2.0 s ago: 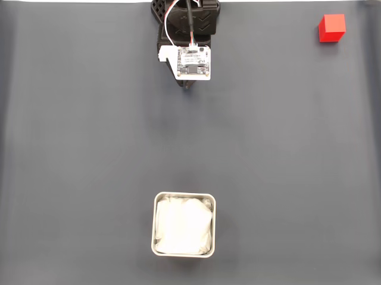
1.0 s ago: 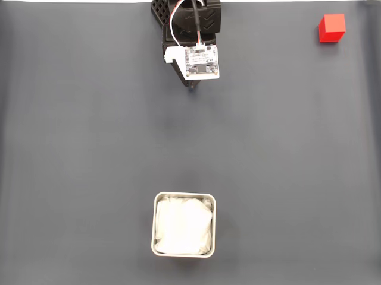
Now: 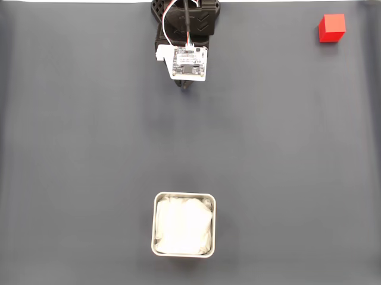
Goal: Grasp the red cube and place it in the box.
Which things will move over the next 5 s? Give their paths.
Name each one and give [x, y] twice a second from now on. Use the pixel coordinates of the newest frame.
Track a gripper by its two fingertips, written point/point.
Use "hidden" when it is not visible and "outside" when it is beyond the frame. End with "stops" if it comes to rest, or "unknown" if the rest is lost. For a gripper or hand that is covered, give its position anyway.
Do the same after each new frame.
black robot gripper: [179, 86]/[185, 88] [178, 100]/[185, 102] [187, 109]/[195, 110] [217, 112]/[226, 111] [266, 96]/[273, 93] [300, 74]/[306, 68] [321, 46]/[325, 39] [324, 31]/[327, 24] [324, 23]/[327, 15] [324, 22]/[326, 13] [326, 27]/[326, 13]

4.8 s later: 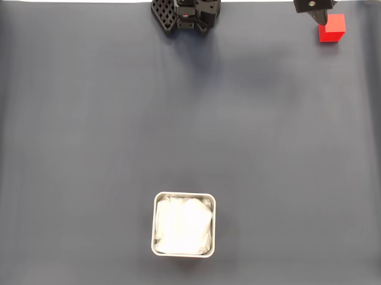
black robot gripper: [324, 25]/[326, 14] [327, 29]/[327, 11] [330, 34]/[328, 8] [331, 37]/[328, 9] [331, 40]/[328, 10] [334, 39]/[329, 9] [333, 40]/[328, 10] stops

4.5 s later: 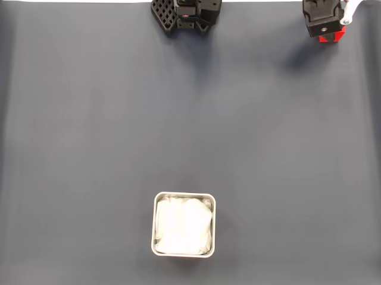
red cube: [332, 28] [332, 29] [332, 30] [331, 30] [337, 37] [343, 50] [342, 70] [333, 94] [312, 121] [284, 147] [255, 172]
black robot gripper: [331, 42]/[327, 13] [331, 42]/[328, 16] [331, 42]/[329, 19] [331, 42]/[330, 22] [335, 49]/[338, 27] [338, 62]/[347, 39] [335, 82]/[349, 58] [323, 105]/[342, 82] [298, 131]/[324, 109] [269, 155]/[298, 140] [239, 178]/[271, 170]

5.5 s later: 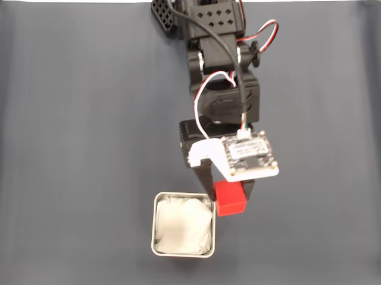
red cube: [230, 198] [207, 214] [192, 219] [180, 223] stops
black robot gripper: [214, 200]/[246, 199] [190, 216]/[224, 217] [176, 220]/[209, 224] [164, 224]/[197, 229] [164, 225]/[197, 230] [165, 226]/[223, 224] [165, 226]/[230, 222] [165, 227]/[230, 223] [165, 213]/[187, 214] [172, 157]/[180, 160] [180, 93]/[186, 95]

